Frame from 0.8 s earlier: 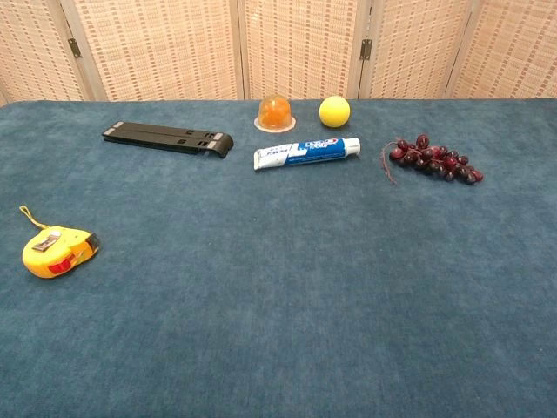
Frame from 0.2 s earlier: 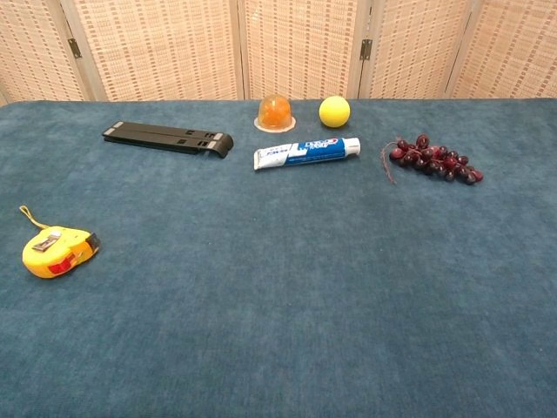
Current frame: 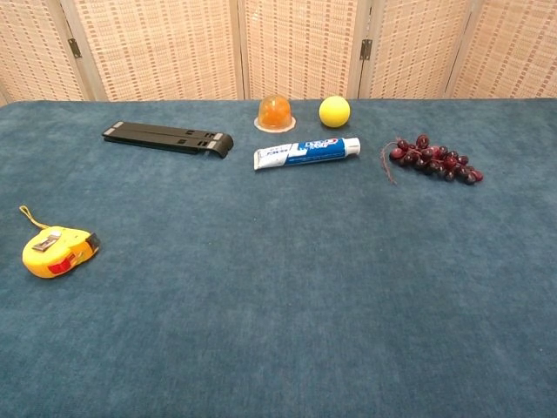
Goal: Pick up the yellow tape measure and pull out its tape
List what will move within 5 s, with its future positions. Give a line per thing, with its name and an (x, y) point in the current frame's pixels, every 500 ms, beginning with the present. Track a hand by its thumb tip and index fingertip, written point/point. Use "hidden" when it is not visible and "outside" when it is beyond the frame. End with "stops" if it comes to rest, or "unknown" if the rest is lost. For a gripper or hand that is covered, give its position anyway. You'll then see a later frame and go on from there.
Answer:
yellow tape measure: (59, 251) (59, 251) (59, 251) (59, 251) (64, 249) (77, 243) (102, 207) (137, 158) (166, 118) (189, 100) (203, 95)
left robot hand: outside (0, 235)/(37, 172) (11, 261)/(57, 201) (22, 274)/(69, 222) (34, 269)/(72, 227) (50, 262)/(84, 221) (76, 229)/(105, 185) (111, 182)/(137, 135) (139, 143)/(164, 93) (162, 128)/(185, 74) (175, 123)/(200, 67)
right robot hand: outside outside outside outside outside outside outside (426, 121)/(404, 82) (361, 113)/(346, 81) (275, 96)/(269, 72) (247, 82)/(245, 59)

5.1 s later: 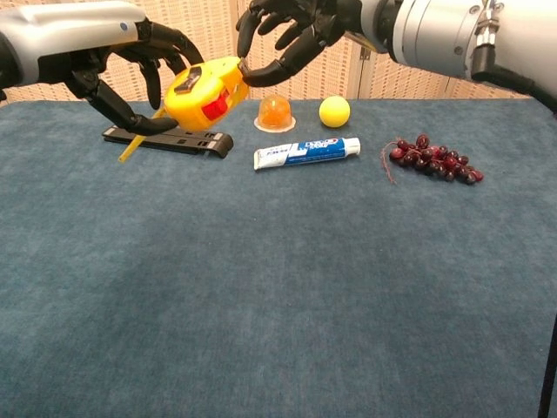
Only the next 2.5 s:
yellow tape measure: (205, 94) (205, 95) (202, 102) (197, 110) (183, 120) (167, 130)
left robot hand: (178, 123)/(203, 66) (177, 123)/(202, 67) (174, 129)/(199, 74) (171, 137)/(194, 84) (153, 150)/(175, 99) (131, 163)/(153, 114)
right robot hand: (244, 79)/(242, 57) (242, 91)/(245, 68) (245, 94)/(254, 75) (249, 88)/(262, 75) (279, 69)/(292, 59) (320, 48)/(332, 37)

